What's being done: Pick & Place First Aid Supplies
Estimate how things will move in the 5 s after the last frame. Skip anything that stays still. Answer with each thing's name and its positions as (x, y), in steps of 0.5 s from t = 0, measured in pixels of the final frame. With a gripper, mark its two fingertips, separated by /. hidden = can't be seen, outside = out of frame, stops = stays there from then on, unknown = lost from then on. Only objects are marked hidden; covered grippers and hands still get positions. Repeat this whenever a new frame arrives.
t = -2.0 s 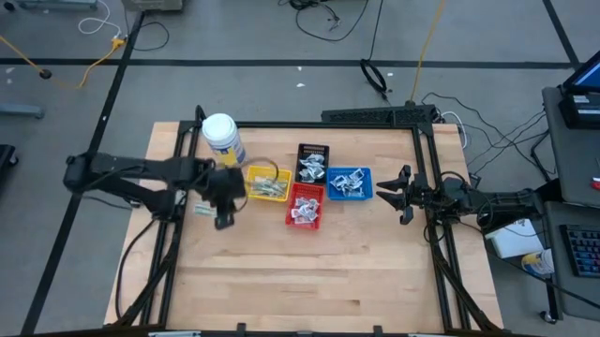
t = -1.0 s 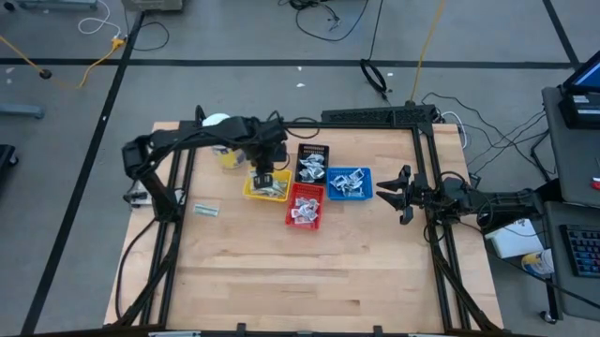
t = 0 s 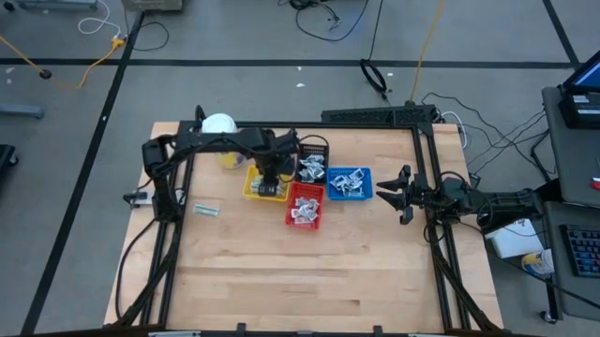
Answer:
robot's left gripper: (276, 177)/(275, 185) (261, 171)/(259, 185) (248, 188)/(246, 203) (226, 197)/(222, 211) (220, 196)/(216, 211) (218, 200)/(214, 214) (217, 193)/(214, 208) (215, 194)/(225, 205) (210, 206)/(218, 218) (210, 208)/(216, 220) (214, 214)/(214, 214)

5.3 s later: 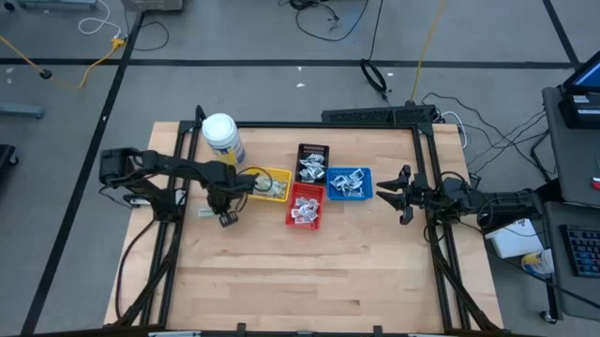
pale green sachet: (210, 212) (207, 203) (223, 188) (237, 186) (252, 184) (266, 182) stops
robot's left gripper: (217, 212)/(217, 213) (215, 204)/(215, 204) (229, 190)/(229, 190) (263, 173)/(263, 173) (275, 181)/(275, 181) (277, 178)/(279, 187) (287, 147)/(295, 167) (257, 150)/(262, 172) (236, 160)/(238, 181) (232, 163)/(233, 184) (231, 164)/(232, 185)

